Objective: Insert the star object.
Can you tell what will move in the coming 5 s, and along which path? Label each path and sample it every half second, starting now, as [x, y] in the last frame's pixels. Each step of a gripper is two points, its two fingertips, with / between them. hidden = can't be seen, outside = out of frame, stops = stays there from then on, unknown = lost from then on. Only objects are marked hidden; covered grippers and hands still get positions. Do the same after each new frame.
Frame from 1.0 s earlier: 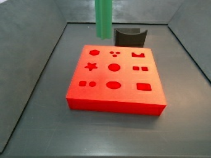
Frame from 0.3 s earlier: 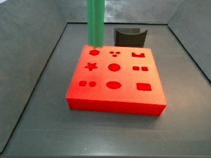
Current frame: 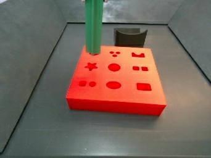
green star peg: [94, 21] [94, 28] [95, 31] [95, 32] [95, 33] [94, 35] [91, 39] [87, 42] [85, 44] [86, 49] [86, 55]
gripper: [103, 0]/[84, 0] [102, 11]/[85, 11] [103, 16]/[87, 17] [103, 20]/[88, 22] [103, 23]/[88, 25] [99, 21]/[83, 24] [96, 27]/[80, 30] [91, 29]/[75, 32] [91, 33]/[75, 36] [92, 37]/[77, 39] [92, 48]/[78, 50]

